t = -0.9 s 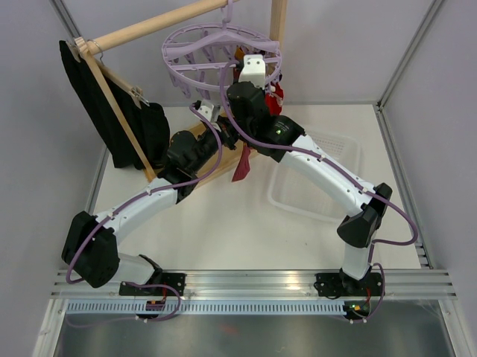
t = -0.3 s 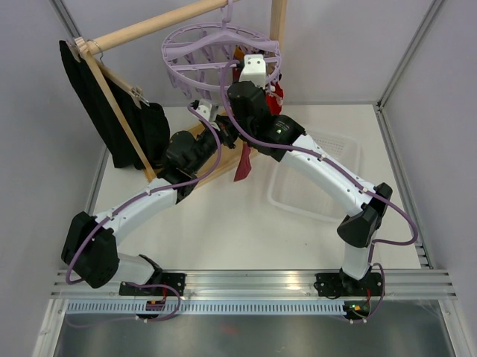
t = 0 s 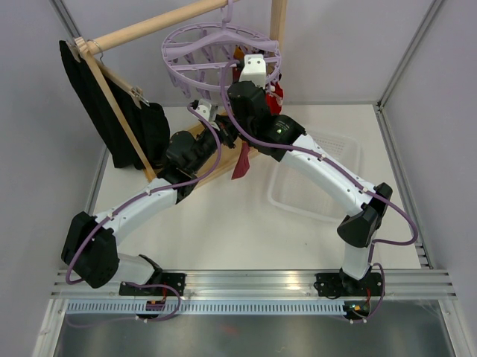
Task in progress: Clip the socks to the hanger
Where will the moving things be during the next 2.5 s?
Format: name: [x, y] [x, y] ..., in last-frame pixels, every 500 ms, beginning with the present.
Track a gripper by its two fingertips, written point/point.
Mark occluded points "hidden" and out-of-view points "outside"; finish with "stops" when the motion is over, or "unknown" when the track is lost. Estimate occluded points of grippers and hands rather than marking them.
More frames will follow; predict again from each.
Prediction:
robot's left gripper: [245, 115]/[245, 115] [245, 115]/[245, 115] [245, 113]/[245, 113] [245, 113]/[247, 114] [219, 128]/[236, 137] [191, 165]/[213, 177]
robot's right gripper: [247, 95]/[253, 94] [247, 95]/[253, 94] [243, 95]/[254, 94] [235, 96]/[262, 95] [256, 116]/[284, 116] [280, 168]/[305, 168]

